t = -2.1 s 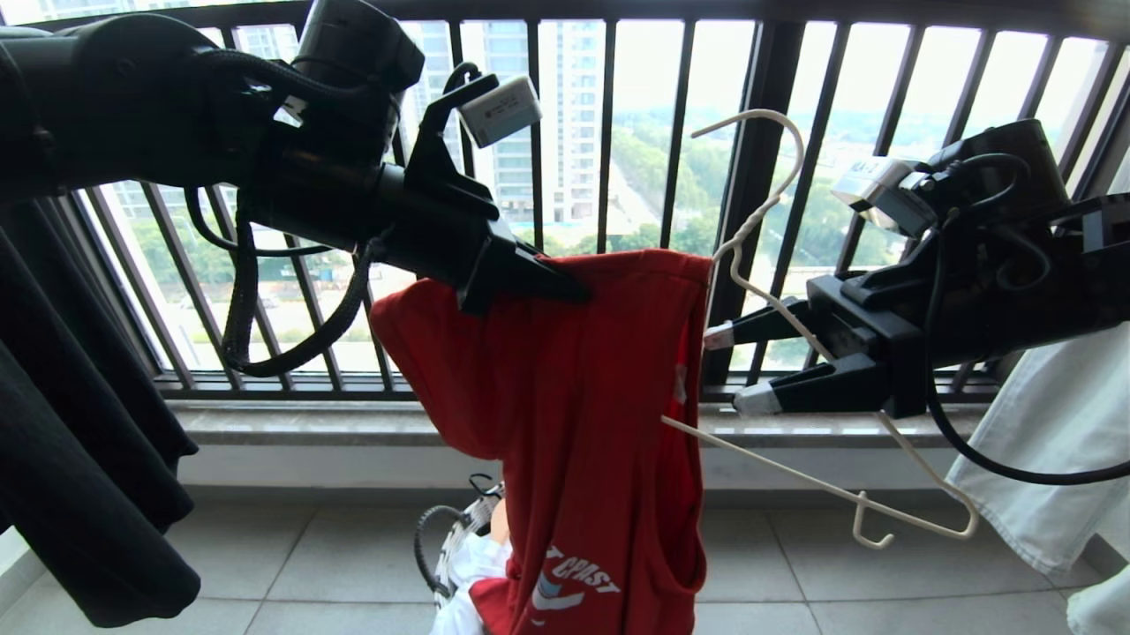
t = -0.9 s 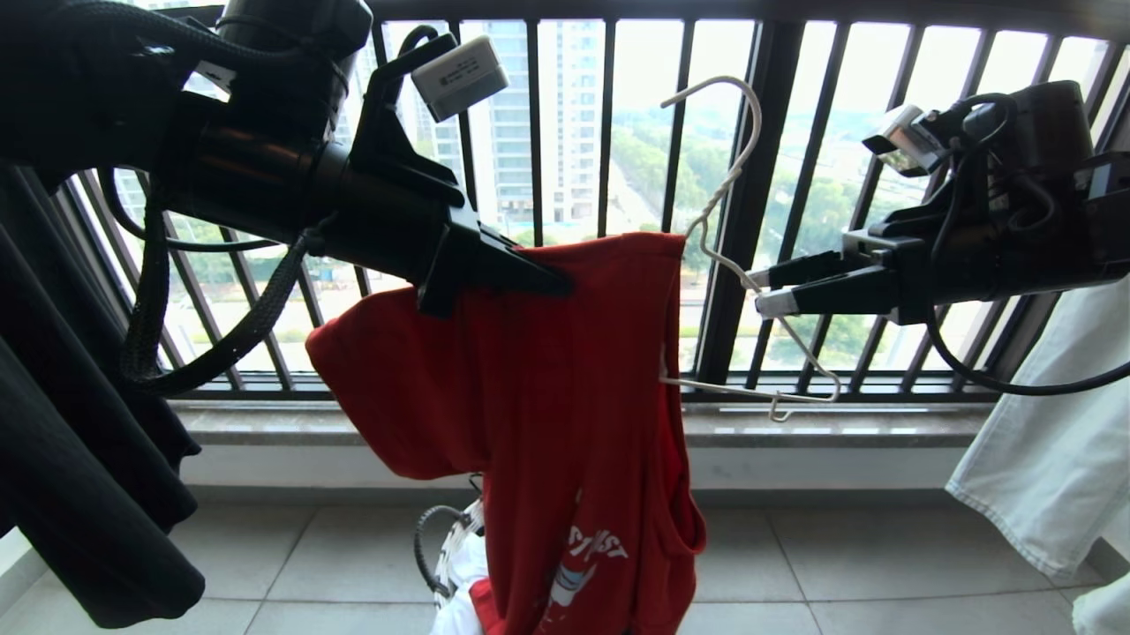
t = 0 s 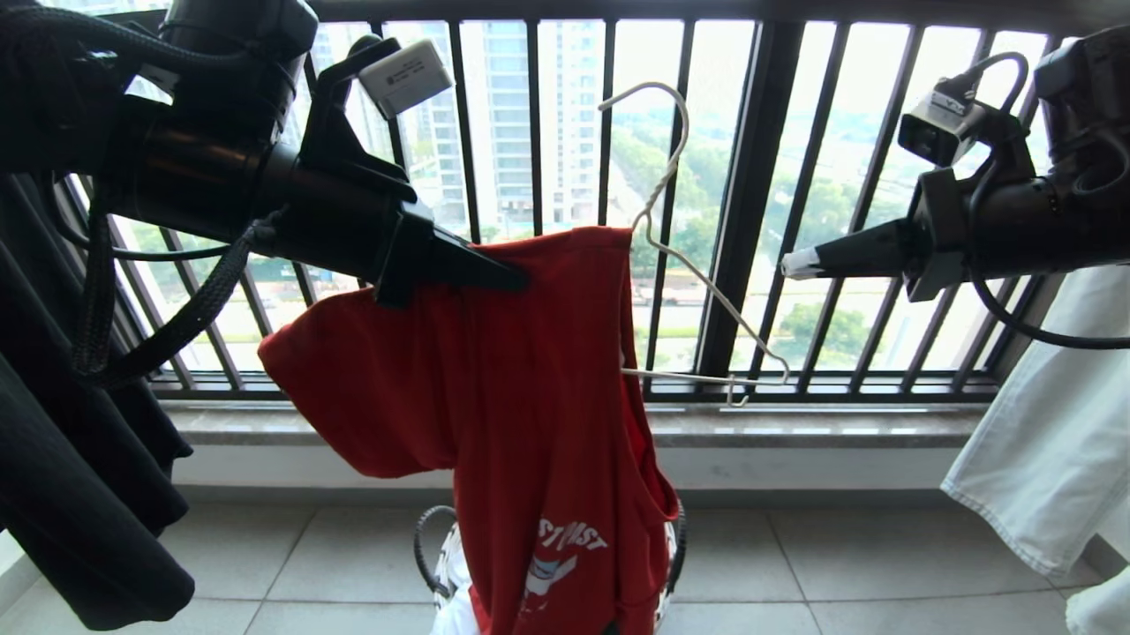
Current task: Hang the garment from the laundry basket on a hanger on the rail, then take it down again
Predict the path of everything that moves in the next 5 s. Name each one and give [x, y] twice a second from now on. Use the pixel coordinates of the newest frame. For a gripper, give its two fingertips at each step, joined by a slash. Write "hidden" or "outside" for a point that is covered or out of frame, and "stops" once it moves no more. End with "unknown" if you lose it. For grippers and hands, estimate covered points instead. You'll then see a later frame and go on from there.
red T-shirt: [496, 416] [485, 416] [504, 392] [501, 390] [499, 386] [496, 385] [493, 383] [491, 381] [501, 375] [510, 370] [512, 368]
white wire hanger: [630, 284] [612, 276] [614, 231] [612, 228] [610, 220] [607, 216] [603, 213] [600, 209] [599, 201] [597, 193] [599, 190]
robot's left gripper: [522, 271]/[525, 275] [507, 271]/[511, 274] [513, 244]/[517, 246] [509, 237]/[514, 240] [507, 230]/[511, 232] [504, 228]/[508, 230] [502, 227]/[506, 229] [496, 221]/[500, 223] [496, 199]/[500, 200] stops
robot's right gripper: [789, 264]/[789, 265] [802, 359]/[802, 360] [706, 412]/[707, 413] [663, 415]/[688, 428] [639, 411]/[691, 438] [632, 415]/[695, 443] [631, 423]/[692, 448] [661, 436]/[663, 436] [662, 427]/[664, 428] [697, 385]/[699, 385] [716, 363]/[717, 364]

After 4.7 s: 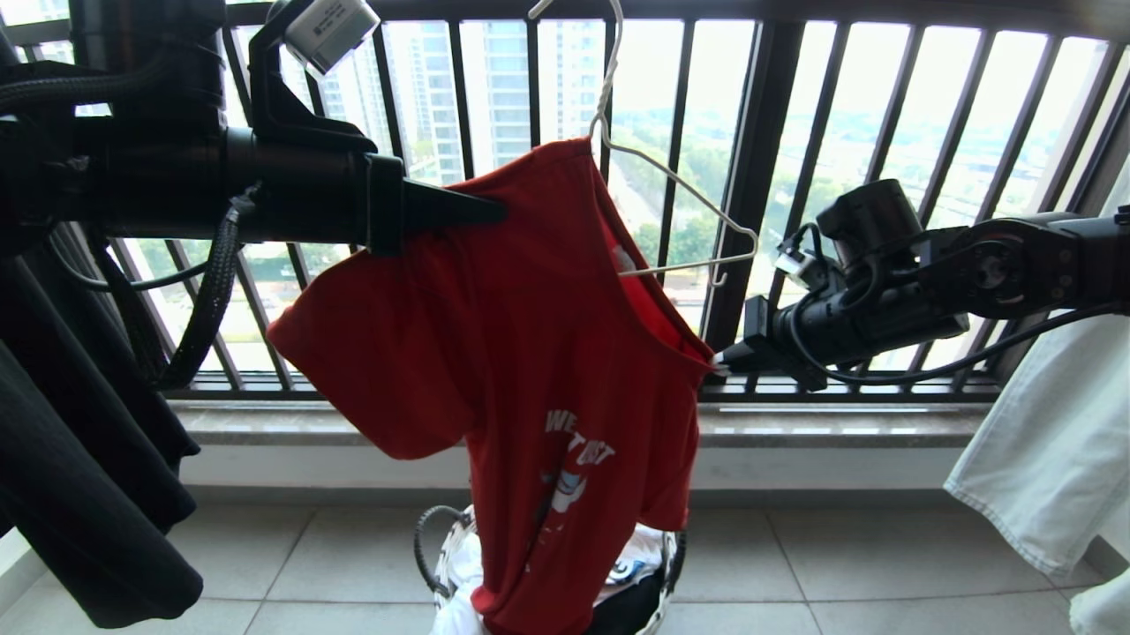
red T-shirt: [514, 367] [511, 369] [507, 370] [504, 372] [501, 374] [508, 373] [515, 372] [527, 376] [543, 383] [560, 389] [580, 402]
white wire hanger: [597, 189] [600, 190] [600, 192] [600, 194] [600, 196] [600, 197] [600, 197] [606, 205] [617, 218] [627, 230] [637, 251]
robot's left gripper: [498, 203]/[502, 205] [499, 206]/[504, 207] [503, 211]/[508, 213] [499, 211]/[504, 212] [503, 212]/[508, 213] [503, 211]/[507, 212] [503, 211]/[507, 212] [512, 221]/[517, 222] [525, 230]/[529, 231] [537, 239]/[542, 241] [554, 274]/[558, 278]
robot's right gripper: [715, 366]/[716, 366] [701, 377]/[702, 378] [670, 394]/[688, 404] [637, 397]/[684, 422] [613, 410]/[674, 438] [624, 421]/[660, 437] [678, 396]/[680, 397] [733, 347]/[734, 348] [757, 330]/[758, 331] [778, 323]/[779, 324] [788, 313]/[789, 314]

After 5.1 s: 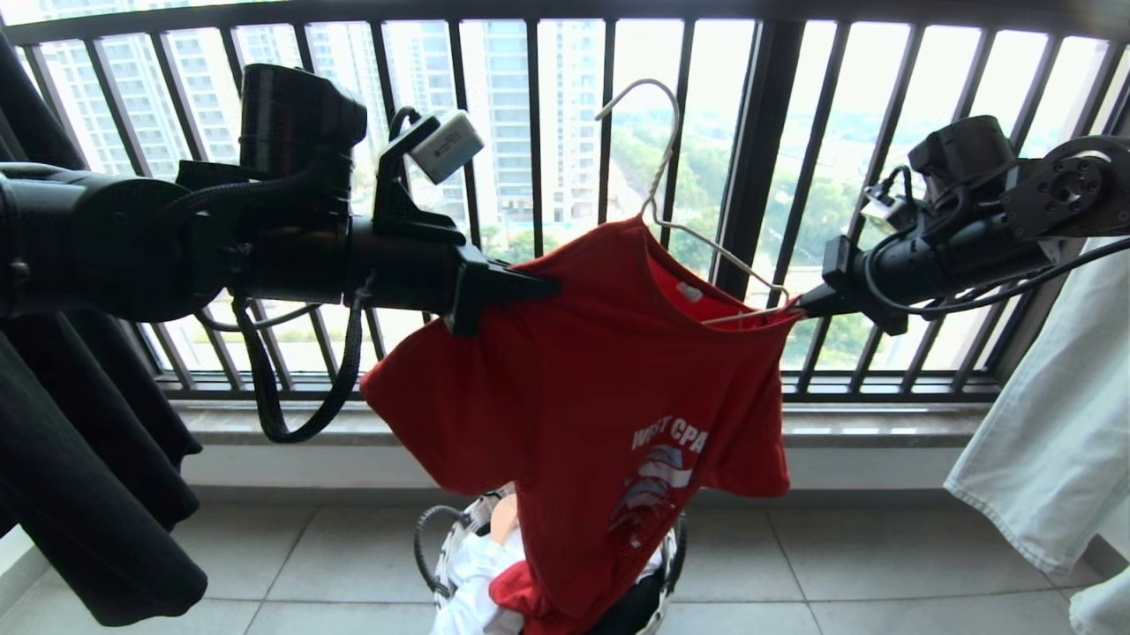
red T-shirt: [586, 406] [584, 409] [589, 413] [593, 416] [586, 412] [587, 402] [596, 396] [599, 407] [599, 407] [599, 417] [611, 422]
white wire hanger: [639, 258] [646, 266] [654, 277] [649, 282] [631, 272] [620, 258] [630, 256] [644, 268] [654, 268] [662, 278] [672, 288]
robot's left gripper: [555, 280]/[559, 284] [555, 284]/[559, 287] [563, 295]/[567, 299] [564, 286]/[569, 289] [559, 286]/[564, 289] [532, 265]/[537, 268] [541, 269]/[545, 272] [555, 283]/[560, 286] [557, 282]/[563, 285] [572, 295]/[577, 298] [582, 303]/[587, 307]
robot's right gripper: [791, 310]/[792, 311] [797, 311]/[798, 312] [796, 313]/[797, 314] [781, 287]/[783, 288] [738, 257]/[740, 258] [797, 254]/[799, 254] [808, 251]/[809, 251] [793, 236]/[794, 236] [812, 236]/[814, 236] [793, 237]/[794, 237] [770, 227]/[772, 226]

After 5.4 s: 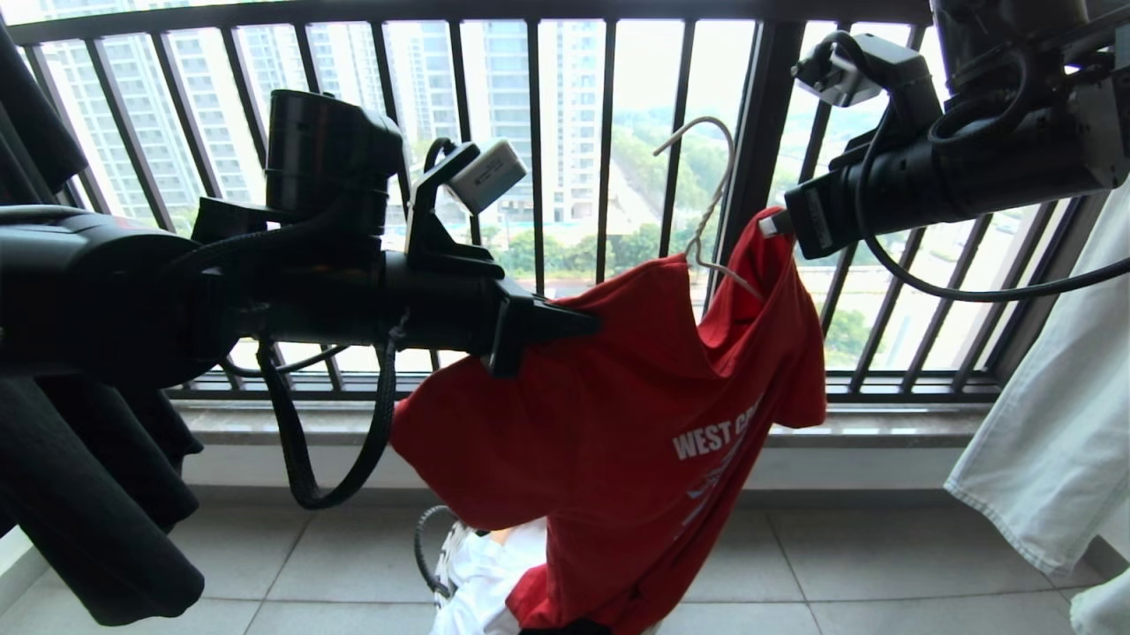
red T-shirt: [623, 425] [619, 425] [614, 425] [614, 422] [614, 419] [616, 422] [616, 426] [622, 420] [636, 405] stops
white wire hanger: [680, 296] [671, 290] [666, 281] [665, 275] [663, 269] [665, 275] [667, 284] [667, 277] [664, 262] stops
robot's left gripper: [596, 315]/[602, 319] [588, 306]/[593, 309] [577, 291]/[583, 294] [577, 290]/[583, 293] [572, 283]/[578, 287] [574, 287]/[580, 291] [581, 297]/[587, 300] [583, 290]/[589, 293] [583, 266]/[589, 269] [585, 281]/[591, 284] [590, 279]/[597, 283]
robot's right gripper: [767, 225]/[768, 225] [782, 220]/[784, 220] [798, 221]/[800, 220] [794, 222]/[796, 221] [810, 225]/[811, 224] [797, 225]/[799, 225] [769, 223]/[771, 222] [742, 217]/[744, 216] [736, 193]/[738, 192] [750, 183]/[753, 183] [808, 192]/[810, 191]

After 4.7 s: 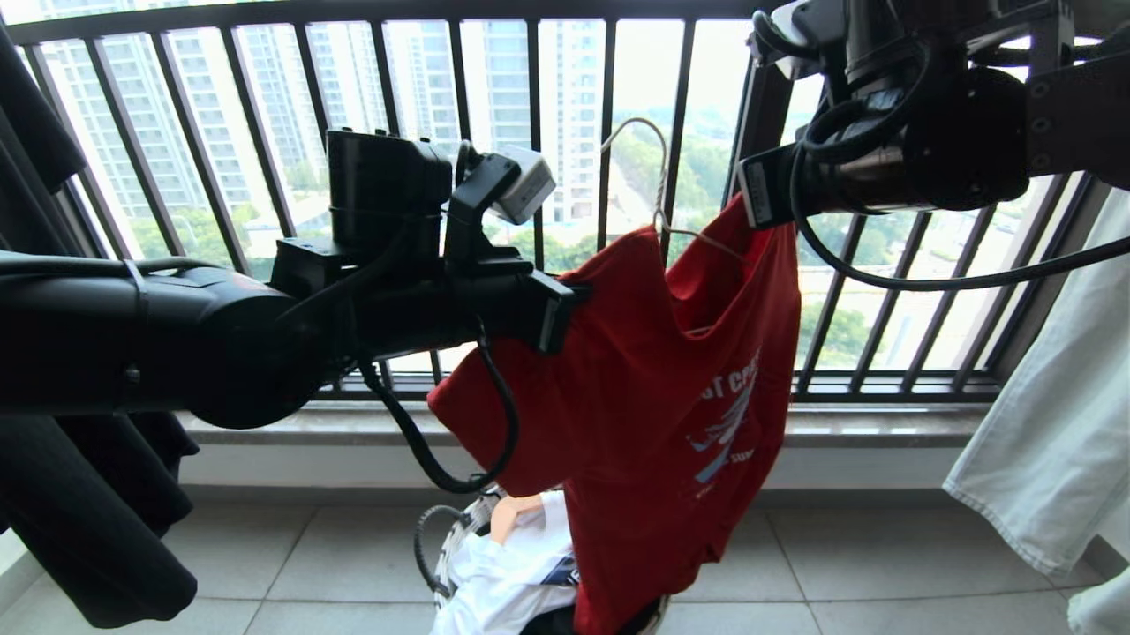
red T-shirt: [639, 409] [642, 407] [642, 410] [642, 419] [641, 427] [641, 434] [630, 430] [620, 422] [623, 422] stops
white wire hanger: [659, 268] [663, 255] [665, 256] [663, 269] [661, 282] [662, 294] [657, 289] [650, 279] [641, 280] [633, 280] [641, 287]
robot's left gripper: [589, 282]/[596, 286] [587, 270]/[594, 274] [569, 256]/[576, 260] [568, 267]/[575, 271] [579, 285]/[586, 289] [589, 303]/[596, 307] [583, 296]/[589, 301] [568, 278]/[575, 283] [553, 274]/[560, 279] [549, 280]/[556, 285] [561, 287]/[568, 292]
robot's right gripper: [781, 182]/[783, 182] [818, 200]/[819, 199] [821, 210]/[823, 209] [794, 232]/[796, 231] [754, 255]/[755, 254] [732, 274]/[734, 274] [773, 261]/[775, 260] [783, 269]/[784, 269] [798, 272]/[800, 271] [813, 268]/[815, 268] [796, 258]/[798, 258]

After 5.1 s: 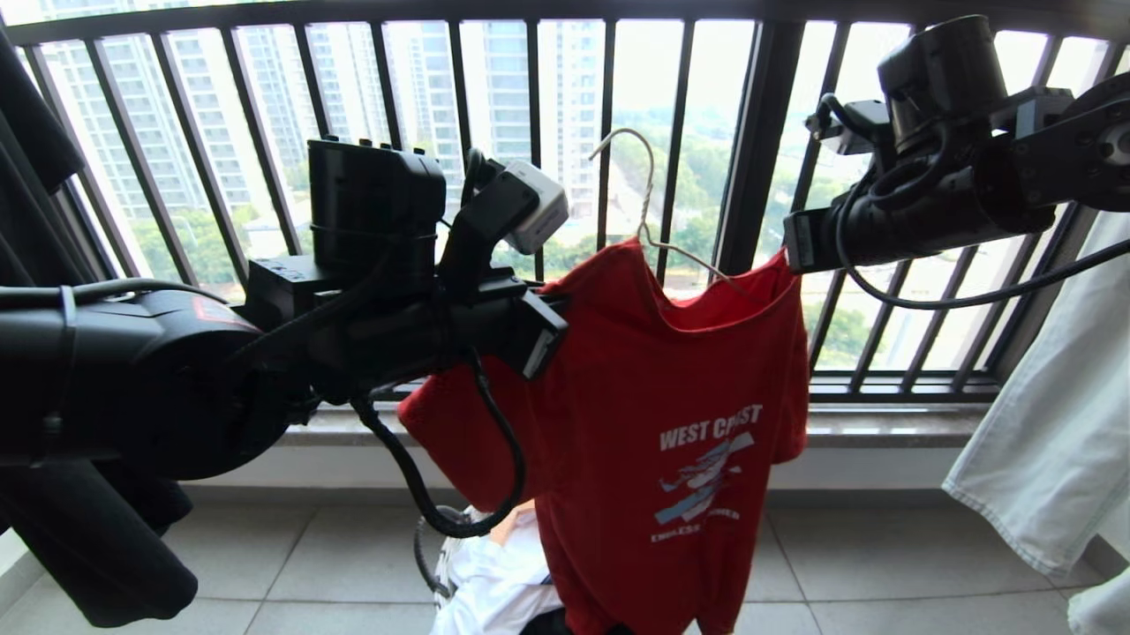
red T-shirt: [630, 429] [635, 430] [632, 429] [638, 432] [644, 434] [645, 443] [657, 441] [661, 429] [665, 418] [676, 413] [689, 409]
white wire hanger: [643, 288] [653, 293] [652, 289] [656, 295] [664, 302] [671, 312] [678, 312] [684, 293] [690, 274] stops
robot's left gripper: [562, 288]/[569, 293] [571, 291]/[578, 297] [569, 290]/[576, 295] [574, 295]/[581, 301] [585, 306]/[591, 312] [596, 317]/[603, 323] [610, 320]/[617, 325] [636, 288]/[644, 291] [632, 285]/[640, 288] [622, 276]/[629, 279] [634, 289]/[642, 292]
robot's right gripper: [794, 255]/[796, 255] [800, 245]/[802, 245] [800, 239]/[802, 238] [791, 234]/[792, 234] [778, 224]/[780, 224] [761, 218]/[762, 217] [755, 205]/[756, 205] [752, 210]/[753, 209] [789, 208]/[791, 207] [852, 181]/[854, 180] [842, 160]/[844, 159]

